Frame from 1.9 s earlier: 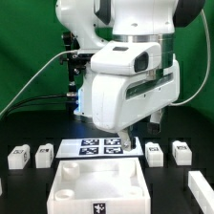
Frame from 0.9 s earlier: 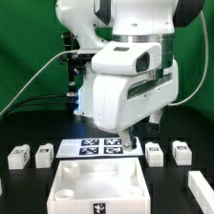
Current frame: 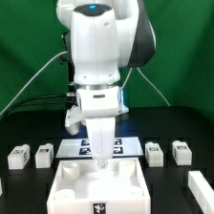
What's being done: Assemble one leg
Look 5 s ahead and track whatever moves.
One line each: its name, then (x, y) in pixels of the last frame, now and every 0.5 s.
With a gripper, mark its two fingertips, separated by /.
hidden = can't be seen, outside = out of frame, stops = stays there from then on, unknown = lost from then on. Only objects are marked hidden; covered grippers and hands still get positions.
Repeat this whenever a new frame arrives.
white square tabletop: (99, 187) (99, 187) (100, 186) (100, 186) (113, 189) (147, 195) (152, 196) stops
gripper: (103, 166)/(101, 151) (100, 176)/(99, 161) (100, 171)/(100, 166) (100, 169)/(100, 168) (110, 170)/(110, 169) (139, 178)/(139, 177) (145, 180)/(144, 179) (146, 187)/(142, 173) (145, 189)/(141, 171) (145, 186)/(141, 169) (150, 161)/(160, 148)

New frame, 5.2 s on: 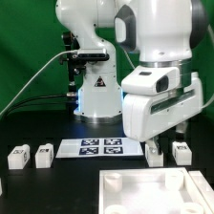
white table leg with tags: (182, 153) (182, 153) (182, 153) (182, 153) (182, 153) (182, 153) (182, 153) (184, 153) (184, 153) (183, 132) (186, 124)
gripper: (158, 155)/(177, 143) (169, 149)/(200, 143) (177, 147)/(209, 142) (173, 140)/(204, 137) (170, 143)/(200, 141) (173, 150)/(201, 148) (172, 153)/(199, 151) (180, 152)/(192, 152) (180, 152)/(192, 152) (176, 135)/(189, 133) (175, 113)/(191, 111)

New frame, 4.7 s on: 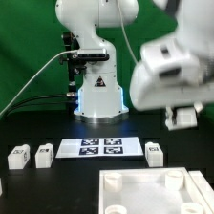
white table leg with tags: (181, 119) (189, 127) (195, 135) (192, 147) (180, 167) (191, 178) (194, 183) (194, 186) (195, 189) stops
gripper: (175, 120)/(190, 118) (178, 113)/(193, 111) (194, 124)/(211, 120) (180, 137)/(197, 134) (166, 159)/(185, 156) (180, 169)/(198, 165) (182, 177)/(199, 174) (182, 181)/(200, 177) (173, 184)/(209, 177) (171, 185)/(211, 177) (171, 183)/(211, 175)

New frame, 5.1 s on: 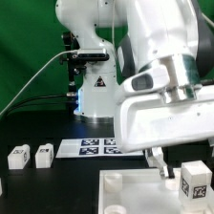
gripper: (172, 178)/(212, 170) (173, 175)/(212, 165) (176, 182)/outside (185, 184)/(212, 176) (190, 183)/(209, 177) (177, 179)/(198, 180) (177, 174)/(191, 181) (186, 170)/(193, 177) (182, 167)/outside (173, 173)/outside (178, 181)/outside

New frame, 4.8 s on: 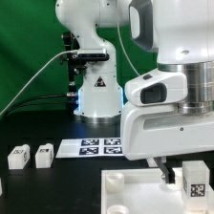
gripper: (174, 181)/outside (186, 180)/(208, 177) (181, 178)/(200, 182) (193, 173)/(201, 181) (193, 170)/(205, 185) (184, 171)/outside (177, 177)/outside (182, 179)/(212, 177) (184, 177)/(204, 180) (185, 175)/(194, 183) (193, 172)/(197, 184)

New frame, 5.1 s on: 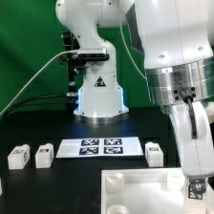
gripper: (193, 172)/(197, 184) (186, 170)/(206, 188) (176, 174)/outside (183, 183)/outside (188, 182)/(208, 186) (198, 181)/(204, 190) (204, 181)/(201, 191) (200, 177)/(202, 197) (186, 176)/outside (171, 181)/outside (184, 181)/(205, 185)

